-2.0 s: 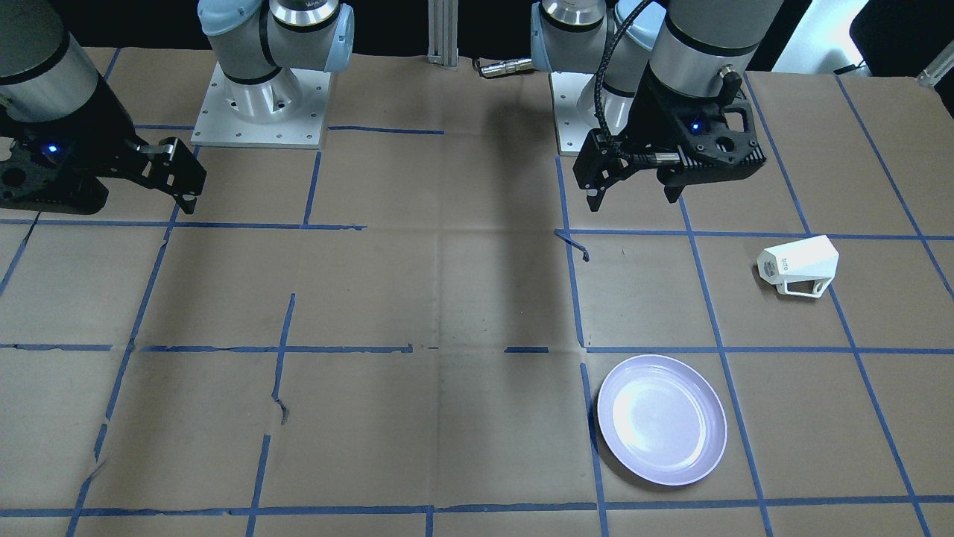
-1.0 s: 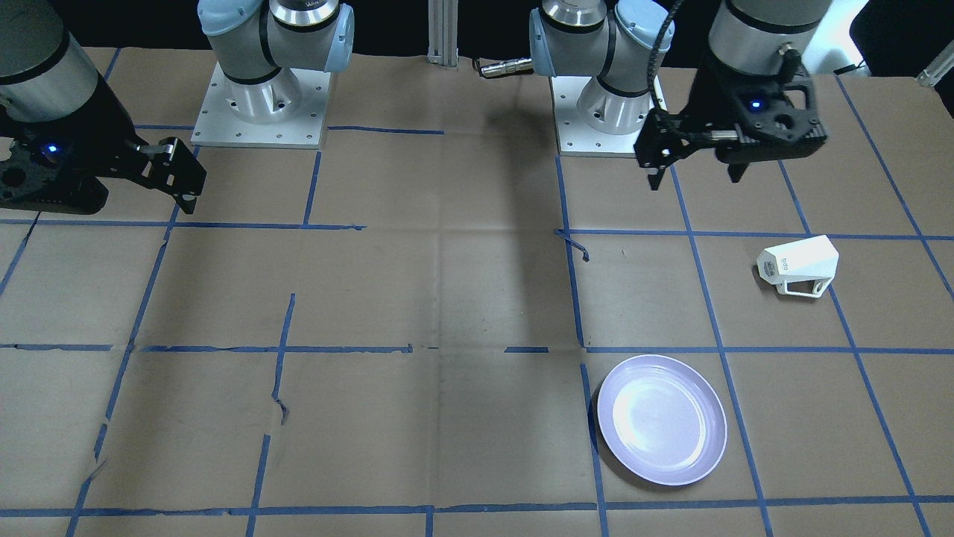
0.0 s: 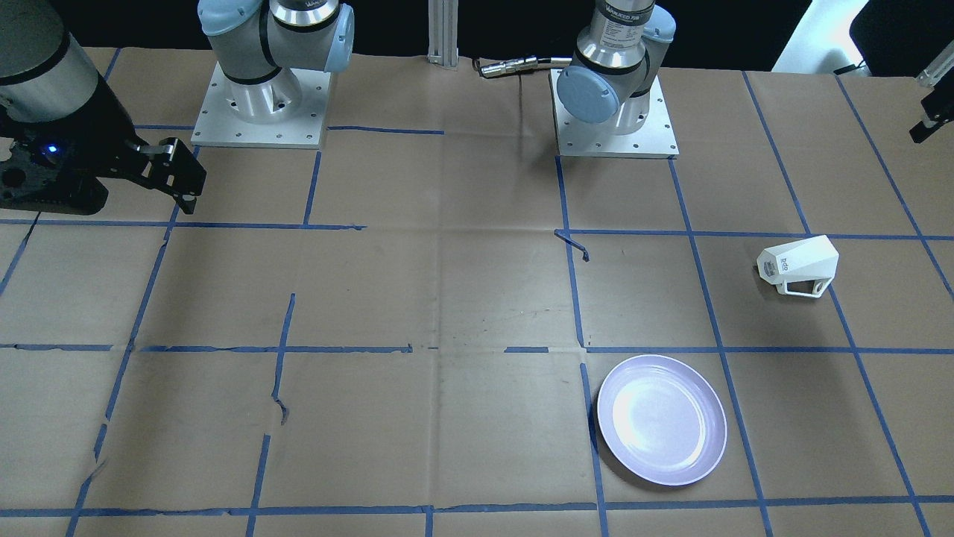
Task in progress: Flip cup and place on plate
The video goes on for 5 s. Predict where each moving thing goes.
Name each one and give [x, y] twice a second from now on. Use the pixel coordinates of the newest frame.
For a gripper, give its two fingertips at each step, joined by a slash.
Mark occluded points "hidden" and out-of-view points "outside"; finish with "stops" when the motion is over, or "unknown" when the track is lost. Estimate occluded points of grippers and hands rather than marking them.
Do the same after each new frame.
white faceted cup with handle: [799, 264] [799, 264] [799, 264] [799, 264] [799, 264] [799, 264] [799, 264] [804, 259] [811, 250] [856, 221] [853, 234]
robot's left gripper: outside/[913, 142] outside/[933, 146] [916, 207]/[897, 193] [852, 232]/[859, 212] [823, 238]/[840, 217] [817, 246]/[840, 224] [817, 246]/[835, 228] [822, 238]/[823, 237] [834, 227]/[835, 226] [893, 189]/[894, 188] [886, 198]/[887, 197]

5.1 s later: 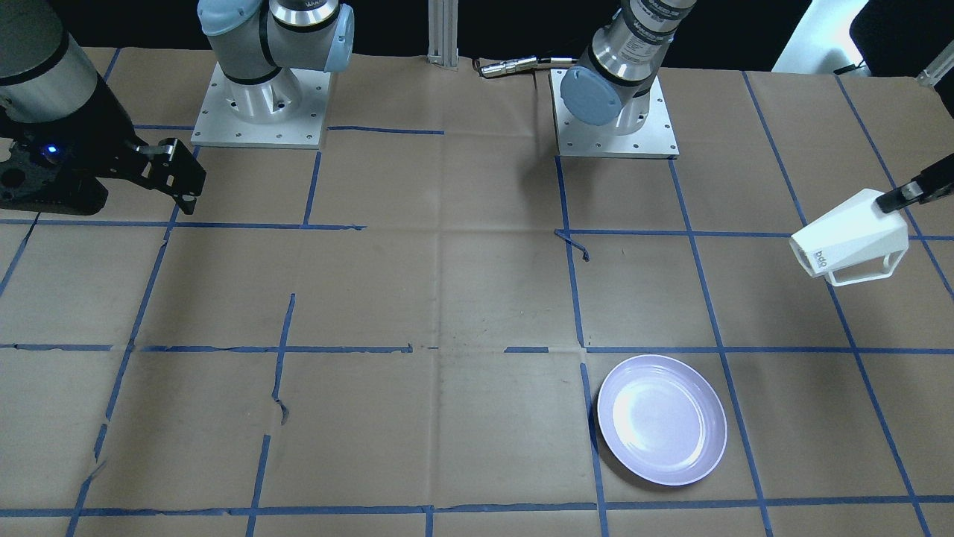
white faceted cup with handle: [851, 237] [786, 294] [732, 342] [705, 369] [677, 395] [668, 394] stops
robot's left gripper: [877, 208]/[877, 208] [789, 276]/[788, 276] [711, 313]/[709, 313] [685, 347]/[683, 347] [662, 371]/[660, 371] [653, 380]/[651, 379] [681, 383]/[646, 379] [713, 343]/[644, 342] [669, 253]/[597, 257] [636, 203]/[565, 207] [646, 191]/[576, 195]

